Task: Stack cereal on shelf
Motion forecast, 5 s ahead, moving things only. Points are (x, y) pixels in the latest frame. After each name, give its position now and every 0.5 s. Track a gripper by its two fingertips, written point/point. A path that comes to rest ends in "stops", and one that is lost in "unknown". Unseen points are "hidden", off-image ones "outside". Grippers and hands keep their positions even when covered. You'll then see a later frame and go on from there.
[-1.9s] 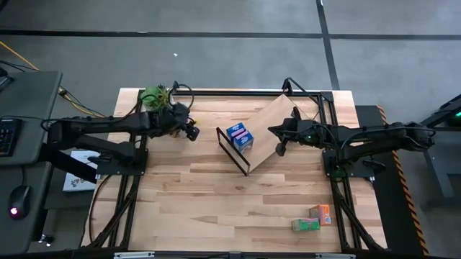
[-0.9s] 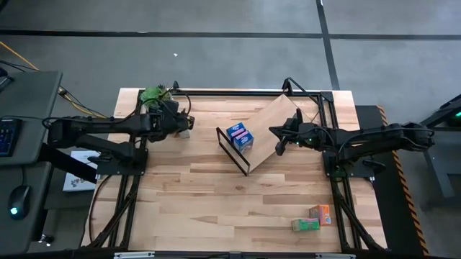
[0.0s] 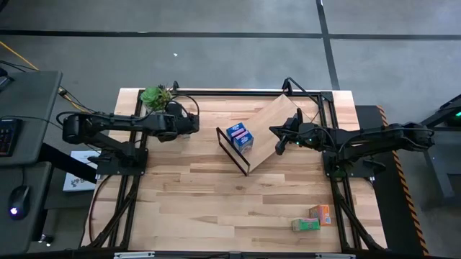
green cereal box: (182, 129) hidden hidden hidden (187, 114) (205, 96) (235, 95) (252, 110) (255, 120) (255, 123) (256, 126)
robot's left gripper: (174, 112)/(188, 113) (174, 116)/(188, 117) (176, 119)/(189, 121) (176, 119)/(189, 121) (180, 118)/(188, 119) (194, 89)/(202, 93) (230, 89)/(234, 96) (250, 105)/(254, 111) (251, 111)/(255, 118) (252, 116)/(255, 123) (253, 119)/(256, 125)
robot's right gripper: (269, 128)/(269, 128) (269, 128)/(269, 128) (269, 128)/(269, 128) (268, 128)/(268, 128) (268, 127)/(268, 127) (267, 125)/(267, 125) (264, 119)/(264, 119) (264, 125)/(264, 125) (264, 130)/(264, 130) stops

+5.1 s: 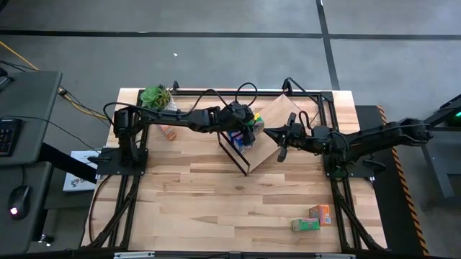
robot's left gripper: (253, 118)/(256, 125) (253, 118)/(257, 126) (251, 115)/(256, 125) (219, 105)/(225, 116) (197, 124)/(200, 136) (198, 130)/(199, 142) (198, 134)/(198, 146) stops
robot's right gripper: (264, 130)/(264, 130) (264, 130)/(264, 130) (264, 130)/(264, 130) (263, 131)/(263, 131) (264, 128)/(264, 128) (255, 174)/(254, 160) (285, 217)/(286, 201) (301, 230)/(301, 214) (310, 230)/(309, 214) stops

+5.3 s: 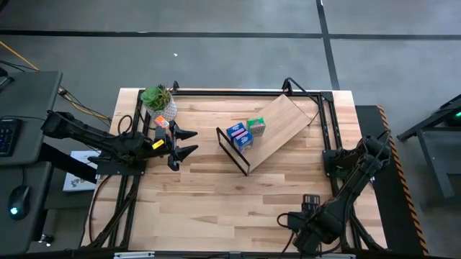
green cereal box: hidden hidden hidden hidden hidden (267, 179) (260, 146) hidden hidden hidden hidden
robot's right gripper: (306, 232)/(306, 216) (307, 234)/(307, 218) (309, 231)/(309, 215) (309, 230)/(309, 215) (307, 229)/(305, 221) (275, 184)/(275, 176) (279, 152)/(278, 146) (268, 147)/(267, 141) (264, 145)/(263, 139) (264, 145)/(263, 136) (266, 144)/(264, 133)

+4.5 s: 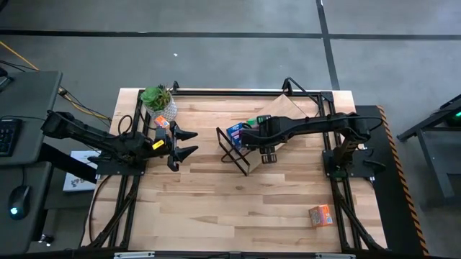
robot's left gripper: (198, 135)/(199, 147) (198, 135)/(199, 147) (198, 135)/(199, 147) (198, 135)/(199, 147) (199, 137)/(199, 148) (199, 138)/(200, 150) (199, 136)/(199, 148) (199, 136)/(199, 148) (199, 136)/(199, 148) (199, 138)/(200, 149) (194, 115)/(201, 124)
robot's right gripper: (264, 145)/(263, 136) (266, 144)/(264, 133) (267, 141)/(265, 130) (265, 139)/(263, 128) (270, 143)/(270, 133) (276, 151)/(276, 149) (269, 143)/(269, 143) (268, 138)/(268, 138) (269, 140)/(269, 140) (271, 158)/(271, 158) (269, 158)/(269, 158)

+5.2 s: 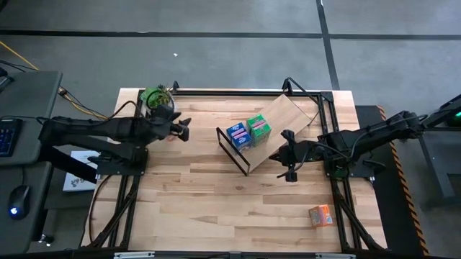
robot's left gripper: (182, 113)/(191, 118) (161, 120)/(171, 119) (159, 119)/(169, 118) (162, 94)/(172, 95) (155, 80)/(166, 83) (150, 75)/(163, 78) (158, 84)/(174, 91) (144, 113)/(160, 111) (152, 121)/(166, 117) (155, 123)/(169, 119) (156, 125)/(169, 122)

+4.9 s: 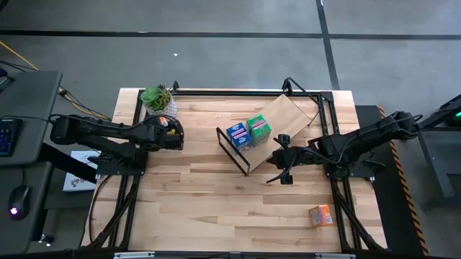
orange cereal box: (165, 128) (167, 127) (193, 140) (207, 177) (211, 183) (211, 185) (212, 187) (216, 188) (216, 188) (220, 187) (226, 186)
robot's left gripper: (156, 125)/(170, 122) (160, 125)/(168, 123) (187, 133)/(193, 138) (207, 178)/(208, 188) (210, 177)/(211, 187) (209, 181)/(210, 191) (210, 182)/(211, 193) (217, 182)/(218, 192) (216, 181)/(218, 192) (216, 180)/(217, 195) (200, 184)/(201, 204)
robot's right gripper: (267, 161)/(267, 161) (267, 161)/(267, 161) (263, 162)/(263, 162) (251, 179)/(251, 179) (236, 202)/(231, 187) (222, 193)/(221, 174) (223, 196)/(221, 177) (223, 198)/(221, 180) (223, 194)/(221, 182) (224, 193)/(223, 184) (249, 183)/(248, 173)

